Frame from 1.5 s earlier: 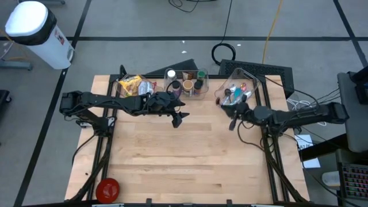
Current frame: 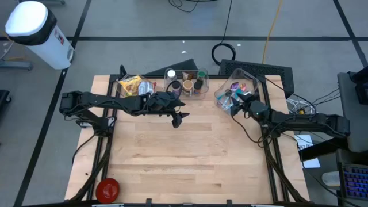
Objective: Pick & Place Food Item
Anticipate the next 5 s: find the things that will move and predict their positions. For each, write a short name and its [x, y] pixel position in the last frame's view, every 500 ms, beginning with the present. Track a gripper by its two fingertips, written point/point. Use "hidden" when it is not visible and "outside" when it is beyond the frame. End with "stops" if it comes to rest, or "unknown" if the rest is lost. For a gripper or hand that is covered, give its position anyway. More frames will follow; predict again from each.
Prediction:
robot's right gripper: [231, 96]/[236, 93] [224, 102]/[228, 98] [220, 122]/[219, 115] [237, 118]/[236, 112] [245, 117]/[244, 110] [233, 123]/[233, 117] [231, 124]/[230, 118] stops

